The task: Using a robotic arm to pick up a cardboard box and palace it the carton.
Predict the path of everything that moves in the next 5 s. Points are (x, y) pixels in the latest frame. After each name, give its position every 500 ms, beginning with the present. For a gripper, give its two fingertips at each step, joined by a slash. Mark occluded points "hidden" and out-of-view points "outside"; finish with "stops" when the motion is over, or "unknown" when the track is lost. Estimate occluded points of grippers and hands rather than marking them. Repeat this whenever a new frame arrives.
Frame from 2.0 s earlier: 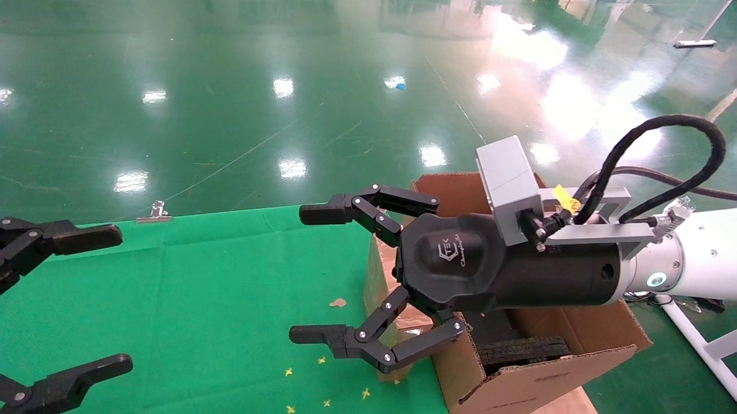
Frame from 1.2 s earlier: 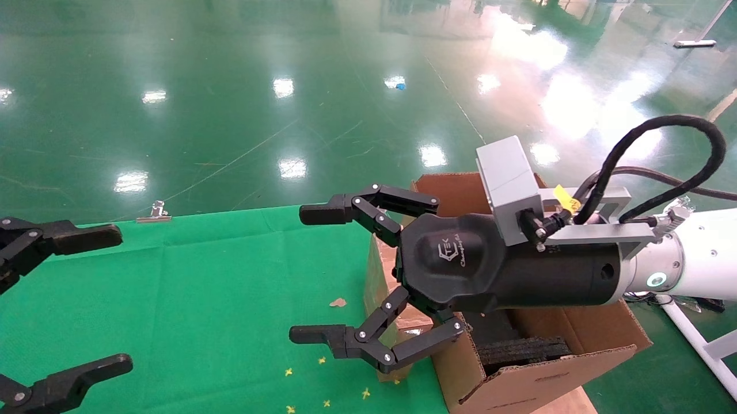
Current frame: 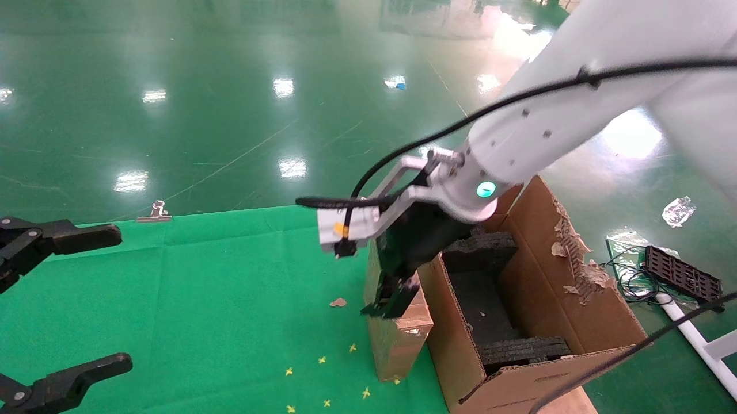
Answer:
small taped cardboard box: (396, 302) (396, 302) (396, 302) (396, 302) (396, 302) (398, 302) (401, 302) (400, 271) (423, 142) (537, 175) (556, 262)
robot's right gripper: (347, 326)/(339, 270) (394, 315)/(383, 262) (401, 319)/(393, 266) (380, 285)/(399, 245) (369, 286)/(401, 259) (375, 300)/(406, 272) (382, 310)/(407, 286) (380, 286)/(393, 273) (420, 152)/(427, 146) (521, 179)/(528, 175) (547, 253)/(554, 250)

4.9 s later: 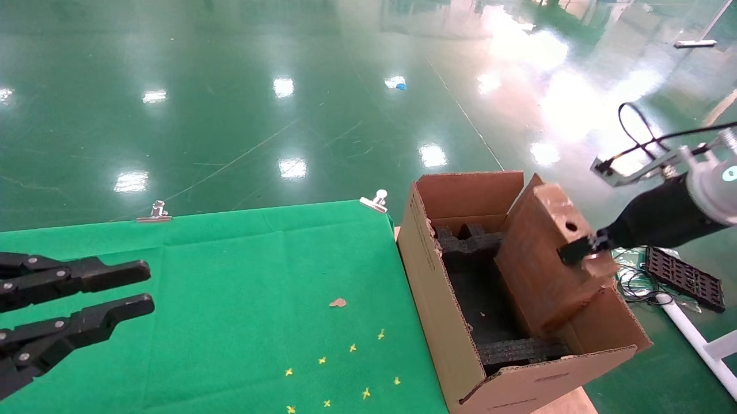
small taped cardboard box: (555, 260) (560, 273) (544, 286) (536, 294) (534, 298) (526, 300) (518, 302) stops
robot's right gripper: (544, 243)/(551, 241) (555, 268)/(563, 266) (538, 284)/(545, 282) (524, 302)/(529, 300) (526, 305)/(531, 303) (526, 298)/(537, 293) (524, 273)/(547, 263) (515, 188)/(546, 169) (466, 181)/(494, 160) (384, 216)/(406, 190) (323, 242)/(343, 203)

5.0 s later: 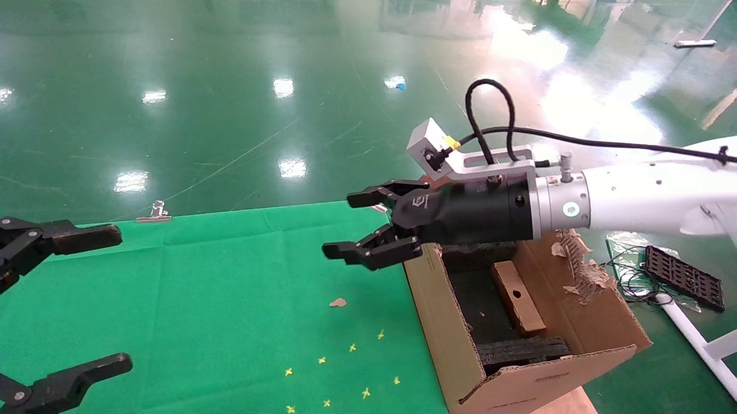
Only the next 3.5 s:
robot's right gripper: (323, 242)/(343, 203) (288, 279)/(302, 211) (282, 331)/(289, 226) (282, 328)/(290, 225) stops

